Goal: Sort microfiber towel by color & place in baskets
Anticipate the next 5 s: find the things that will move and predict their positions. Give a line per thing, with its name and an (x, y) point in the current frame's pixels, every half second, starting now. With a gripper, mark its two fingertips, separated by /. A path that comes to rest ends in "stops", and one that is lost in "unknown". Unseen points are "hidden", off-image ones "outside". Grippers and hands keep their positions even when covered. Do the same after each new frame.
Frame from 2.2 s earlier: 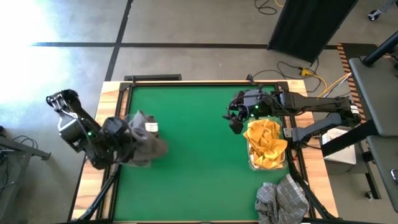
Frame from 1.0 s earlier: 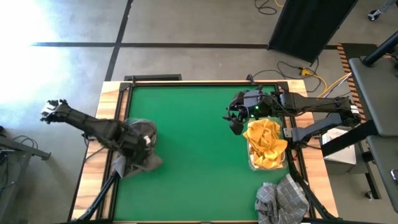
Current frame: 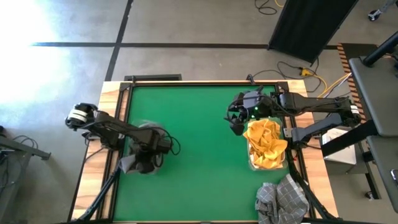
plain gray towel: (139, 154) (144, 157) (146, 158) (146, 158) (141, 156) (137, 155) (141, 156) stops
gray checked towel: (282, 202) (282, 202) (282, 202) (282, 202) (282, 202) (282, 202) (280, 203) (263, 197) (224, 182) (180, 146) (170, 119)
robot's left gripper: (140, 162)/(140, 163) (138, 159)/(140, 164) (142, 152)/(143, 158) (142, 156)/(142, 156) (140, 161)/(140, 161) (135, 159)/(136, 163) (145, 149)/(148, 156) (152, 135)/(153, 143) (146, 130)/(148, 139) (145, 120)/(145, 130) (156, 111)/(159, 126)
robot's right gripper: (224, 118)/(228, 111) (226, 121)/(228, 114) (226, 122)/(229, 114) (229, 125)/(232, 118) (237, 160)/(240, 153) (269, 198)/(277, 193) (272, 212)/(282, 201) (268, 212)/(271, 206) (237, 194)/(237, 194) (179, 144)/(179, 143) (169, 113)/(170, 113)

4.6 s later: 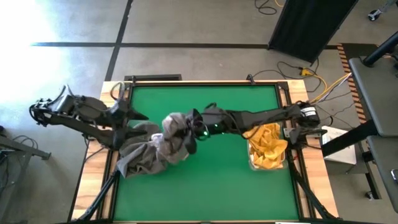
plain gray towel: (142, 156) (142, 156) (142, 156) (142, 156) (142, 156) (142, 156) (142, 156) (142, 156) (142, 157) (143, 154) (144, 146)
gray checked towel: (172, 138) (170, 114) (167, 121) (163, 120) (149, 106) (148, 108) (146, 110) (144, 127) (139, 143) (139, 144) (141, 137)
robot's left gripper: (148, 120)/(147, 132) (157, 110)/(162, 125) (174, 113)/(175, 129) (177, 120)/(176, 128) (149, 103)/(149, 104) (150, 113)/(150, 113) (145, 99)/(145, 99) (145, 130)/(145, 131) (141, 154)/(141, 154) (144, 151)/(144, 151) (145, 144)/(147, 145)
robot's right gripper: (175, 137)/(175, 137) (170, 110)/(170, 110) (161, 122)/(161, 122) (166, 120)/(166, 119) (175, 125)/(176, 116) (191, 117)/(194, 107) (192, 110)/(195, 101) (197, 114)/(200, 107) (198, 117)/(201, 110) (198, 125)/(201, 117) (200, 129)/(203, 119)

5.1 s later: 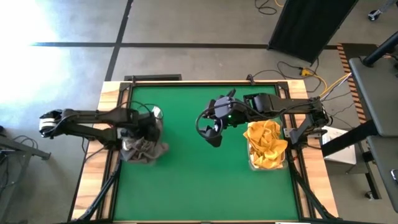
plain gray towel: (144, 145) (144, 144) (144, 144) (144, 138) (147, 138) (150, 138) stops
gray checked towel: (142, 136) (142, 133) (142, 134) (143, 129) (145, 129) stops
clear plastic basket: (141, 140) (141, 138) (141, 138) (142, 132) (144, 132) stops
robot's left gripper: (145, 142)/(149, 143) (137, 130)/(144, 135) (143, 126)/(139, 136) (145, 128)/(143, 136) (153, 131)/(152, 140) (147, 126)/(147, 135) (150, 117)/(152, 125) (150, 99)/(150, 111) (158, 109)/(156, 121) (153, 122)/(149, 133) (154, 125)/(151, 135)
robot's right gripper: (200, 130)/(204, 119) (206, 133)/(210, 119) (207, 133)/(213, 119) (209, 135)/(214, 121) (205, 142)/(209, 127) (212, 136)/(214, 122) (212, 126)/(213, 118) (232, 123)/(232, 122) (247, 124)/(247, 123) (257, 121)/(257, 120) (256, 117)/(256, 116)

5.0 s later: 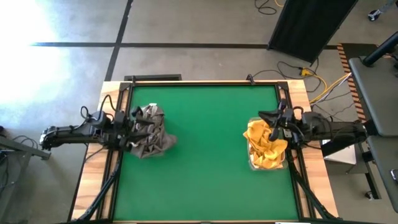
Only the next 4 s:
robot's left gripper: (154, 125)/(151, 135) (157, 130)/(153, 140) (154, 139)/(149, 149) (159, 135)/(157, 144) stops
robot's right gripper: (256, 117)/(256, 116) (252, 125)/(252, 124) (251, 129)/(251, 128) (249, 133)/(249, 132) stops

